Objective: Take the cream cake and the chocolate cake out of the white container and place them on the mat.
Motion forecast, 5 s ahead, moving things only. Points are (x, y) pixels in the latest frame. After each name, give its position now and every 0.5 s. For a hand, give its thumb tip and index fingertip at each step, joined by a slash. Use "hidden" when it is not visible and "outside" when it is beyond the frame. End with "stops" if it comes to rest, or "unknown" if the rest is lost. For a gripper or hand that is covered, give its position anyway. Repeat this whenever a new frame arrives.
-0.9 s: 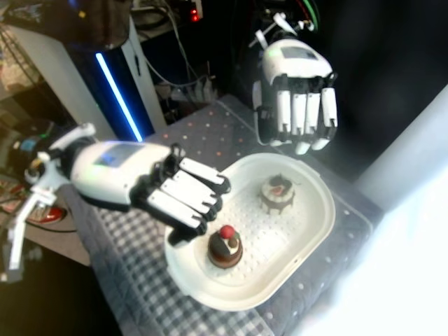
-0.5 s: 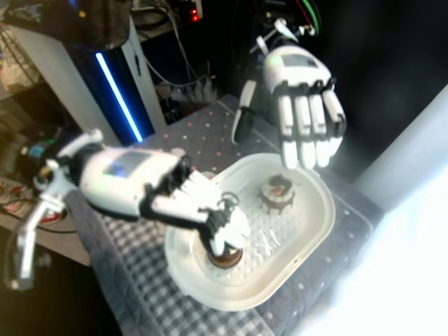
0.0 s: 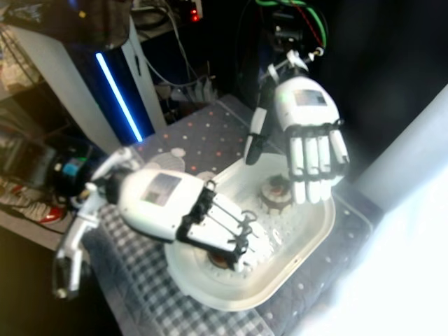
chocolate cake with red berry: (225, 248) hidden hidden hidden hidden (195, 200) (153, 178) (145, 176) (155, 169) stops
cream cake with white icing: (277, 194) (278, 193) (278, 192) (279, 191) (273, 169) (267, 142) (241, 128) (216, 134) (211, 139) stops
left robot hand: (218, 237)/(267, 244) (218, 240)/(260, 246) (214, 243)/(249, 249) (209, 245)/(239, 253) (195, 228)/(224, 225) (176, 200)/(210, 189) (137, 176)/(163, 171) (132, 172)/(155, 175) (137, 164)/(162, 174) (132, 160)/(163, 176) outside
right robot hand: (249, 162)/(300, 201) (255, 171)/(292, 207) (259, 178)/(289, 206) (262, 185)/(286, 205) (255, 165)/(277, 178) (247, 142)/(268, 149) (223, 126)/(234, 132) (203, 132)/(216, 141) (193, 127)/(212, 160) (191, 113)/(228, 150) (223, 70)/(278, 99)

